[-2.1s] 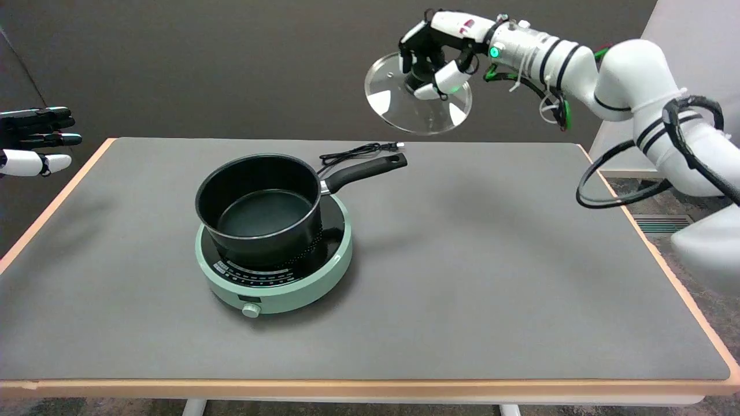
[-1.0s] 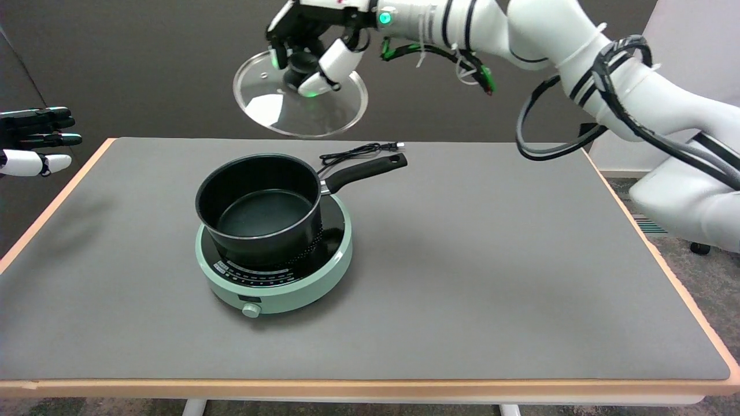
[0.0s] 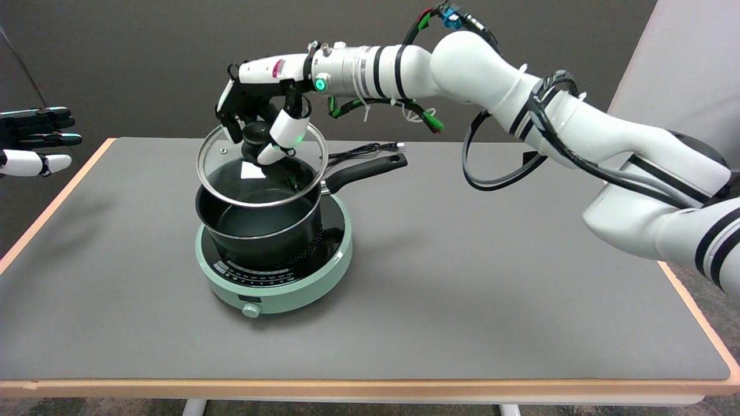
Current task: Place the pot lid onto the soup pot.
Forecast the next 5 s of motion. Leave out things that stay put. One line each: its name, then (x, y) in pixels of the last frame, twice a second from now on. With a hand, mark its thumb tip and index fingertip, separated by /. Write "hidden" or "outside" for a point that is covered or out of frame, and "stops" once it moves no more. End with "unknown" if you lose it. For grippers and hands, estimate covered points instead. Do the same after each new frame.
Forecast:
glass pot lid with black knob: (262, 162) (259, 181) (254, 191) (254, 191) (256, 192) (257, 192) stops
right robot hand: (260, 161)/(236, 141) (257, 178)/(232, 161) (252, 186)/(228, 169) (252, 187)/(228, 171) (253, 189)/(229, 173) (255, 190)/(231, 174) (256, 191)/(231, 175) (256, 192)/(231, 176) (256, 192)/(231, 176) (256, 192)/(231, 176) (251, 185)/(230, 176)

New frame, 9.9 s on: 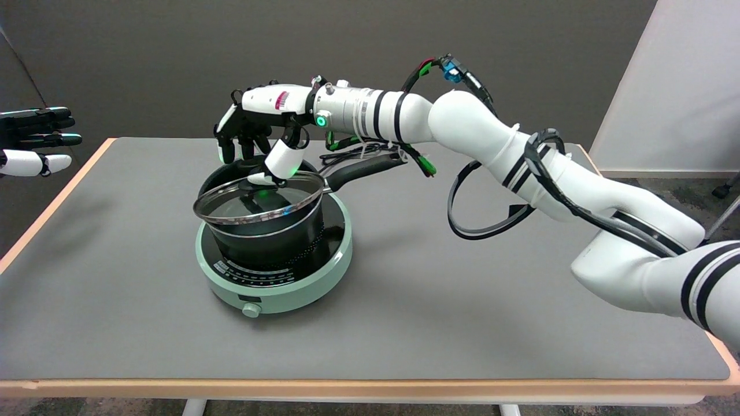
right robot hand: (249, 179)/(227, 162) (247, 178)/(225, 162) (246, 178)/(228, 162) (250, 180)/(232, 163) (252, 180)/(234, 162) (253, 179)/(235, 161) (252, 179)/(234, 158) (251, 177)/(230, 155) (253, 175)/(230, 151) (256, 174)/(233, 148) (258, 170)/(237, 144)

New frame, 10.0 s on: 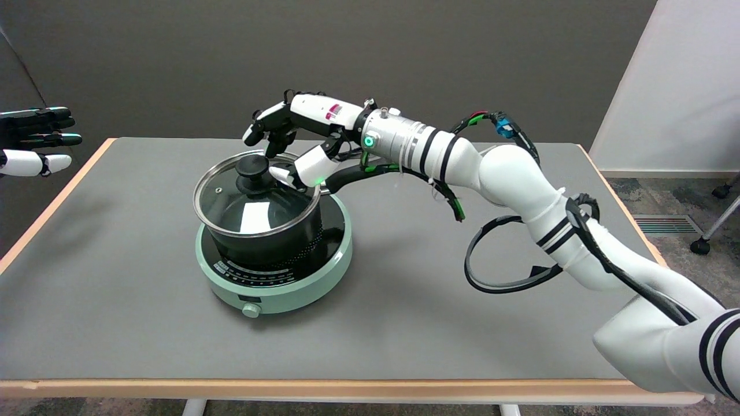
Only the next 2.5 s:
right robot hand: (269, 171)/(249, 143) (276, 167)/(255, 139) (309, 142)/(292, 113) (372, 102)/(362, 70) (456, 70)/(453, 39) (524, 58)/(525, 31)

